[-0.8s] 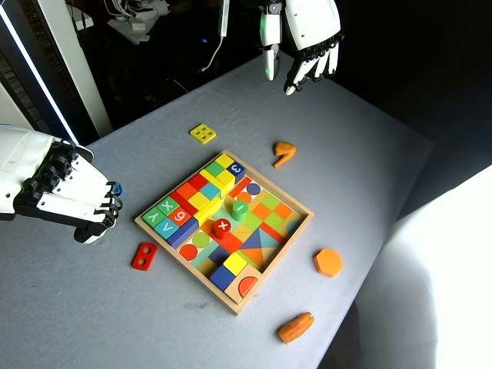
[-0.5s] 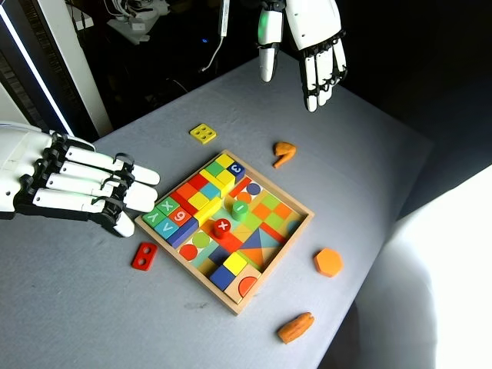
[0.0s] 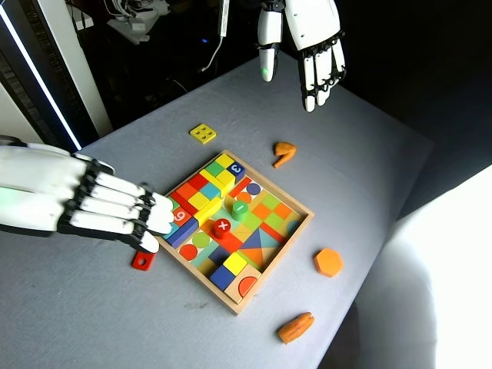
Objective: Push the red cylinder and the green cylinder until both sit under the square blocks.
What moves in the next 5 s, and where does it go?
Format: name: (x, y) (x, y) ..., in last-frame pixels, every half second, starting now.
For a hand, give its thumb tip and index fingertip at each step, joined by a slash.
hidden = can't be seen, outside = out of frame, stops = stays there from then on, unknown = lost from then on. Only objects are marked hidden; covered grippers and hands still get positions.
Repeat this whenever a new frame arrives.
red cylinder with white cross: (221, 228) hidden hidden hidden hidden hidden hidden hidden hidden (187, 246) (187, 246)
left robot hand: (142, 196)/(171, 203) (188, 200)/(217, 210) (230, 206)/(261, 217) (229, 211)/(259, 216) (218, 221)/(244, 224) (211, 227)/(238, 234) (188, 235)/(215, 243) (176, 242)/(200, 249) (180, 236)/(209, 245) (218, 208)/(246, 218) (242, 204)/(271, 216)

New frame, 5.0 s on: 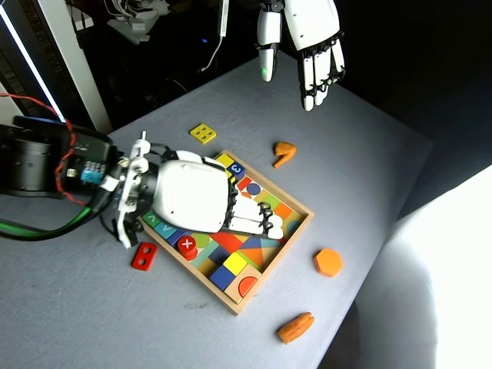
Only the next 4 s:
left robot hand: (242, 204)/(271, 216) (246, 197)/(274, 204) (242, 201)/(268, 206) (235, 208)/(259, 213) (213, 221)/(238, 226) (200, 226)/(225, 230) (196, 227)/(224, 232) (192, 223)/(223, 229) (181, 206)/(214, 215)

